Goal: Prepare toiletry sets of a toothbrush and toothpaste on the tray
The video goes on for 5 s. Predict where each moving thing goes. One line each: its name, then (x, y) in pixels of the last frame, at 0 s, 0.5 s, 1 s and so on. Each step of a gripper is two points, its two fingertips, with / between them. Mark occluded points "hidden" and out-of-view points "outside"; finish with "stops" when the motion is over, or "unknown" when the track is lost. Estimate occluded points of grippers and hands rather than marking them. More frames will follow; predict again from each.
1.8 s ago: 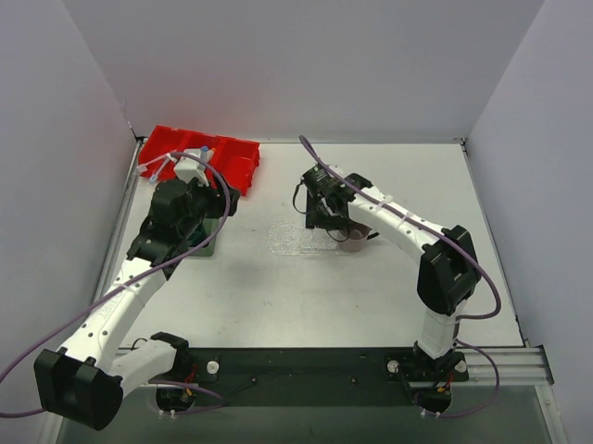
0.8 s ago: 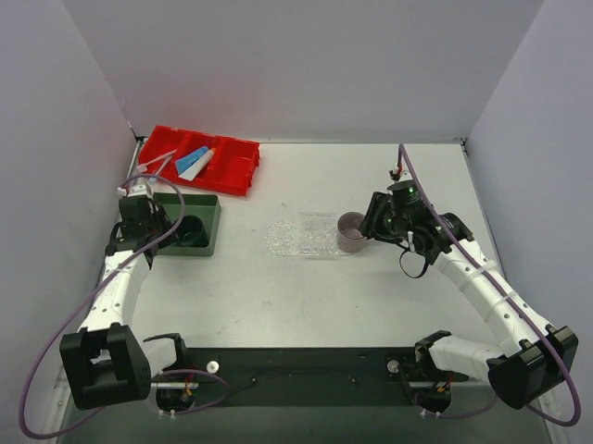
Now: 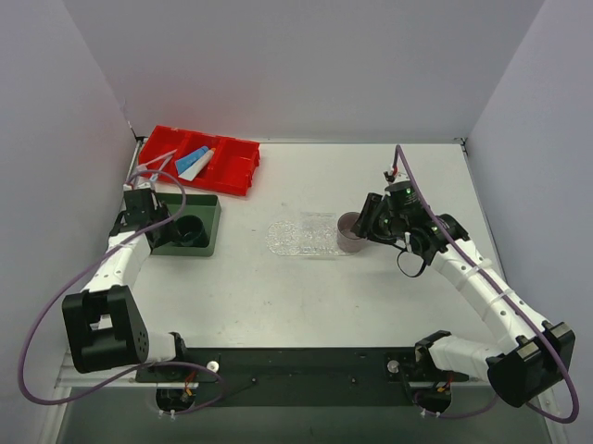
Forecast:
dark green mug: (190, 231) (189, 231) (188, 231) (185, 221) (211, 213) (258, 224) (267, 228) (276, 230) (283, 230) stops
robot's left gripper: (166, 238)/(176, 234) (169, 239)/(176, 236) (172, 238)/(174, 237) (162, 230)/(163, 229) (199, 214)/(201, 213) (242, 224)/(244, 224) (250, 230)/(252, 229) (259, 232)/(261, 231) (266, 230)/(268, 230) stops
robot's right gripper: (353, 230)/(365, 233) (352, 230)/(365, 233) (353, 231)/(364, 233) (353, 231)/(368, 234) (387, 225)/(405, 230) (402, 233)/(419, 239) (410, 238)/(429, 244) stops

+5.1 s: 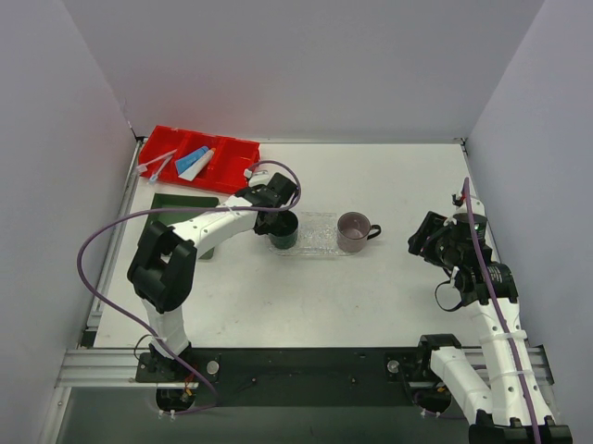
robot's left gripper: (266, 229)/(268, 229) (266, 229)/(267, 229) (265, 229)/(267, 229) (263, 230)/(269, 228) (258, 224)/(272, 221) (224, 185)/(254, 183) (163, 160)/(185, 155) (167, 163)/(181, 163) (173, 165)/(184, 165) (176, 166)/(183, 166) (180, 168)/(183, 167)

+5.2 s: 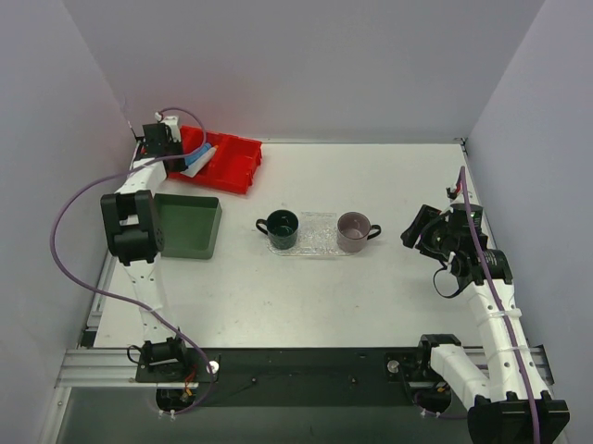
blue toothpaste tube: (195, 155) (194, 153) (186, 144) (197, 141) (283, 188) (329, 237) (343, 267) (344, 277) (345, 281) (341, 275) (328, 255)
robot's left gripper: (181, 166)/(184, 165) (185, 164)/(185, 164) (175, 151)/(175, 151) (185, 150)/(185, 150) (269, 194)/(269, 194) (305, 248)/(305, 248) (314, 264)/(314, 264) (314, 268)/(314, 268) (307, 239)/(308, 261) (312, 246)/(311, 268) (326, 253)/(330, 275)
robot's right gripper: (404, 236)/(424, 243) (403, 236)/(424, 243) (402, 236)/(422, 243) (389, 227)/(406, 229) (366, 236)/(381, 227) (339, 246)/(351, 233) (328, 274)/(337, 260) (330, 281)/(333, 275) (330, 283)/(333, 278) (327, 274)/(331, 269) (315, 244)/(319, 239)

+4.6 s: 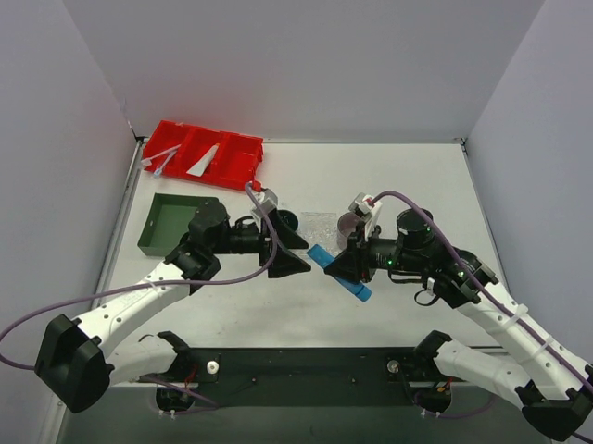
blue toothpaste tube: (339, 273) (324, 248) (322, 245) (323, 257) (319, 276) (314, 284) (314, 284) (326, 274) (341, 250) (337, 220) (328, 207)
robot's left gripper: (309, 245)/(311, 266) (331, 251)/(336, 272) (340, 256)/(342, 265) (340, 263)/(342, 269) (321, 286)/(323, 296) (313, 294)/(315, 304) (313, 294)/(314, 303) (311, 285)/(315, 305) (262, 210)/(283, 231) (227, 197)/(254, 205) (221, 195)/(249, 203)
robot's right gripper: (325, 269)/(328, 264) (313, 241)/(316, 236) (311, 239)/(314, 234) (314, 244)/(324, 232) (335, 249)/(349, 236) (324, 265)/(335, 254) (319, 267)/(325, 262) (321, 264)/(323, 262) (352, 239)/(355, 237) (335, 207)/(338, 205) (330, 195)/(333, 194)

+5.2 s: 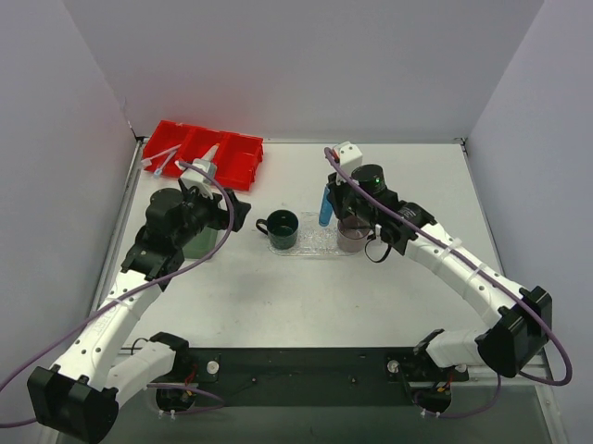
blue toothpaste tube: (326, 204) (322, 205) (323, 205) (324, 211) (324, 215) stops
robot's left gripper: (221, 196)/(249, 204) (221, 196)/(248, 204) (221, 197)/(248, 205) (221, 197)/(247, 205) (221, 198)/(248, 205) (221, 198)/(248, 205) (221, 198)/(247, 205) (222, 198)/(248, 206) (191, 194)/(213, 190) (186, 193)/(197, 179) (194, 179)/(201, 167)
robot's right gripper: (327, 197)/(330, 195) (323, 198)/(326, 196) (324, 198)/(326, 196) (323, 202)/(326, 200) (323, 205)/(326, 204) (321, 209)/(324, 207) (320, 209)/(325, 206) (314, 211)/(332, 201) (337, 185)/(360, 176) (359, 200)/(383, 192) (369, 205)/(394, 197)

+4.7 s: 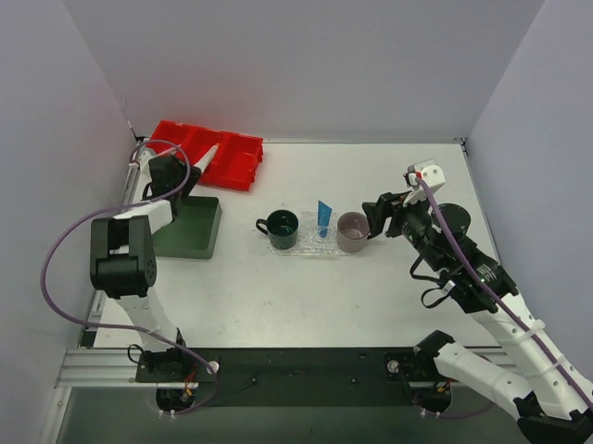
white toothpaste tube with orange cap: (203, 161) (205, 160) (206, 158) (205, 154) (204, 152) (199, 151) (192, 146) (193, 133) (229, 161) (279, 211) (303, 262)
robot's left gripper: (189, 183)/(198, 169) (193, 176)/(201, 165) (197, 178)/(202, 169) (197, 169)/(199, 165) (197, 164)/(197, 164) (195, 156)/(195, 156) (197, 144)/(197, 144) (196, 131)/(196, 131) (208, 153)/(208, 153) (262, 217)/(262, 217) (281, 265)/(281, 265)
robot's right gripper: (365, 203)/(389, 195) (371, 204)/(396, 197) (371, 204)/(396, 197) (370, 205)/(395, 197) (369, 205)/(394, 197) (370, 206)/(395, 198) (375, 206)/(400, 199) (373, 209)/(397, 201) (340, 219)/(359, 204) (321, 237)/(333, 219) (303, 264)/(311, 245)

